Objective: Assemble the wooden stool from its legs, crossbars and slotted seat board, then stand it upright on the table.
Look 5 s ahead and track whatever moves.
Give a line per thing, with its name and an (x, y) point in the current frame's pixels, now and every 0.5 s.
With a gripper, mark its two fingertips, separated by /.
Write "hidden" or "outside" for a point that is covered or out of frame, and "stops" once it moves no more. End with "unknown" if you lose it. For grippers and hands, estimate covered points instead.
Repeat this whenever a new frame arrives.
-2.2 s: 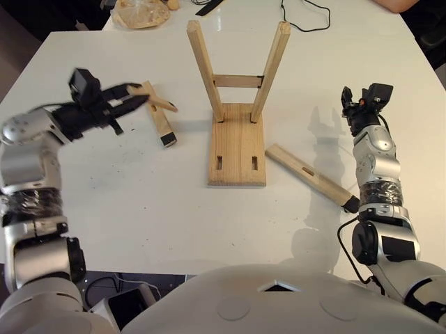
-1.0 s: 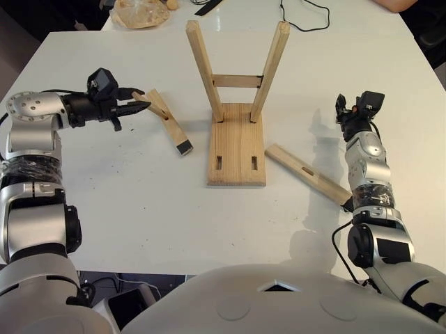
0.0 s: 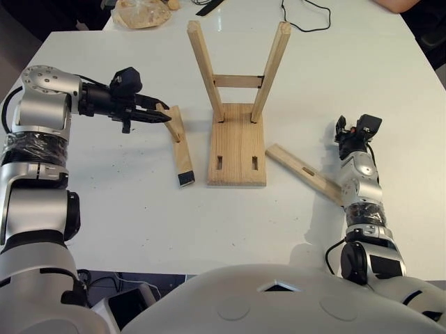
wooden leg with crossbar: (178, 142) (178, 146) (178, 146) (178, 146) (178, 146) (178, 146) (179, 146) (180, 145) (179, 145) (186, 144) (189, 143)
left gripper: (169, 108)/(171, 119) (172, 118)/(175, 134) (143, 111)/(156, 123) (125, 84)/(142, 88) (106, 57)/(128, 53) (114, 54)/(136, 48) (126, 100)/(145, 95) (131, 149)/(151, 144) (171, 160)/(194, 157) (180, 158)/(199, 157) (184, 160)/(198, 159)
right gripper: (341, 115)/(360, 118) (347, 118)/(365, 122) (353, 122)/(371, 125) (347, 120)/(365, 122) (342, 117)/(359, 119) (338, 115)/(355, 117) (341, 117)/(358, 119) (348, 120)/(365, 122) (351, 122)/(368, 123) (351, 123)/(370, 124) (353, 125)/(373, 126)

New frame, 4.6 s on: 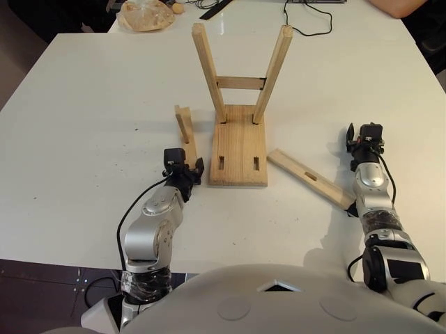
wooden leg with crossbar: (187, 143) (190, 143) (75, 36) hidden (208, 8) (239, 20) (261, 33) (263, 42) (266, 56) (269, 78) (272, 94)
left gripper: (183, 158)/(201, 157) (184, 160)/(197, 160) (96, 73)/(109, 66) outside (190, 16)/(208, 21) (209, 45)/(225, 58) (224, 70)/(237, 89) (226, 80)/(238, 100) (214, 93)/(226, 110) (180, 111)/(195, 121) (155, 112)/(172, 116)
right gripper: (351, 123)/(370, 124) (353, 126)/(374, 126) (330, 85)/(346, 89) outside outside (334, 0)/(359, 0) (324, 0)/(346, 0) (306, 1)/(323, 0) (289, 22)/(301, 15) (273, 73)/(279, 54) (269, 102)/(273, 78)

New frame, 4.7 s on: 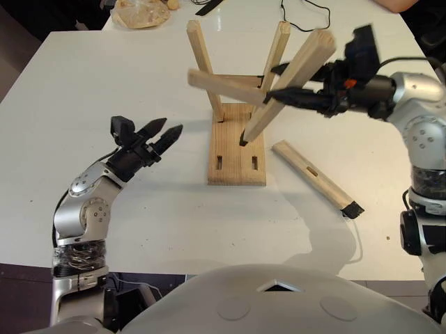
wooden leg with crossbar: (270, 87) (274, 99) (277, 112) (281, 125) (277, 124) (263, 124) (255, 124) (259, 123) stops
wooden seat board with two legs: (237, 115) (237, 115) (237, 115) (237, 115) (236, 112) (232, 110) (228, 103) (232, 102) stops
left gripper: (167, 118)/(183, 125) (147, 107)/(164, 109) (127, 96)/(146, 94) (107, 86)/(128, 78) (112, 84)/(134, 77) (127, 87)/(149, 81) (127, 91)/(147, 82) (128, 99)/(147, 90) (113, 119)/(130, 109) (92, 143)/(109, 130) (90, 149)/(107, 135)
right gripper: (266, 94)/(270, 70) (271, 107)/(274, 84) (276, 119)/(278, 99) (282, 132)/(282, 113) (277, 131)/(277, 112) (264, 131)/(262, 113) (254, 132)/(254, 114) (267, 132)/(270, 109) (291, 142)/(301, 118) (311, 166)/(327, 151) (318, 183)/(332, 169)

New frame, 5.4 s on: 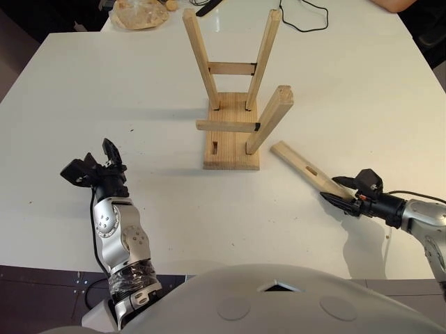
wooden leg with crossbar: (259, 121) (259, 121) (259, 121) (259, 121) (259, 121) (259, 121) (259, 121) (259, 121) (259, 121) (263, 120) (273, 117)
slotted wooden leg: (316, 179) (320, 160) (353, 3) (316, 10) (269, 26) (241, 48) (228, 59) (183, 26) (146, 56) (147, 110) (169, 116)
left gripper: (88, 152)/(105, 138) (79, 143)/(95, 129) outside outside (217, 2)/(233, 4) (243, 8)/(254, 12) (251, 13)/(260, 20) outside outside (149, 90)/(161, 96) (175, 95)/(186, 105)
right gripper: (320, 193)/(332, 178) (319, 177)/(336, 171) outside (321, 31)/(339, 21) (293, 88)/(308, 63) (284, 115)/(296, 87) (279, 128)/(289, 98) (291, 93)/(295, 69) outside outside outside

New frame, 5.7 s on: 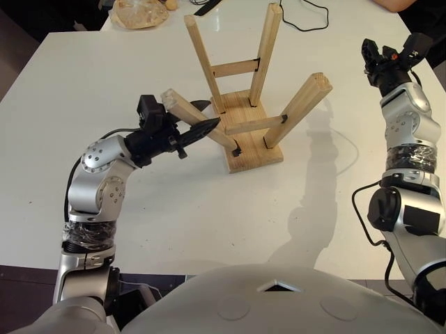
wooden leg with crossbar: (288, 113) (280, 117) (277, 117) (274, 116) (273, 113) (275, 109) (272, 109) (262, 107) (253, 106) (254, 107) (266, 103)
slotted wooden leg: (199, 123) (194, 126) (197, 123) (201, 125) (206, 127) (209, 125) (207, 125) (195, 122) (186, 119) (187, 119) (200, 120)
wooden seat board with two legs: (242, 99) (240, 101) (237, 101) (235, 102) (232, 101) (231, 99) (230, 99) (223, 97) (218, 96) (218, 97) (223, 97)
left gripper: (211, 102)/(221, 119) (208, 109)/(216, 127) (212, 108)/(218, 127) (216, 110)/(223, 129) (220, 112)/(229, 130) (222, 110)/(232, 127) (221, 110)/(230, 128) (210, 111)/(220, 131) (190, 113)/(202, 132) (152, 115)/(169, 124) (177, 98)/(184, 97)
right gripper: (365, 39)/(385, 46) (359, 33)/(379, 39) (344, 18)/(363, 22) (291, 36)/(303, 34) (238, 71)/(242, 64) (238, 95)/(242, 92) (291, 10)/(298, 10) (280, 62)/(285, 59) (281, 98)/(285, 93) (313, 79)/(317, 76) (281, 89)/(286, 87)

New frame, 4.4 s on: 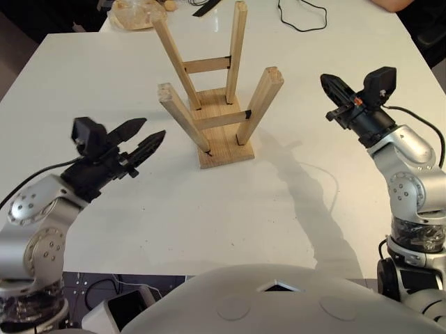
wooden leg with crossbar: (251, 108) (266, 103) (267, 105) (268, 108) (270, 110) (271, 111) (271, 112) (271, 113) (271, 113) (253, 125) (223, 142)
slotted wooden leg: (184, 118) (200, 120) (200, 118) (200, 116) (201, 115) (203, 116) (203, 117) (202, 119) (202, 118) (188, 115) (191, 102)
wooden seat board with two legs: (217, 97) (222, 97) (227, 97) (231, 97) (235, 97) (235, 97) (235, 97) (235, 97) (236, 96) (237, 100) (259, 121)
left gripper: (146, 119)/(166, 131) (177, 97)/(184, 96) (179, 101)/(186, 101) (181, 106)/(188, 105) (179, 113)/(186, 113) outside outside (165, 22)/(172, 21) (134, 81)/(140, 81) (194, 165)/(197, 166) (193, 156)/(196, 158)
right gripper: (321, 77)/(325, 74) (281, 88)/(286, 86) (282, 95)/(287, 93) (283, 103)/(288, 101) (289, 109)/(293, 107) outside outside (288, 22)/(294, 19) (302, 48)/(306, 46) (263, 118)/(264, 115) (238, 148)/(239, 145)

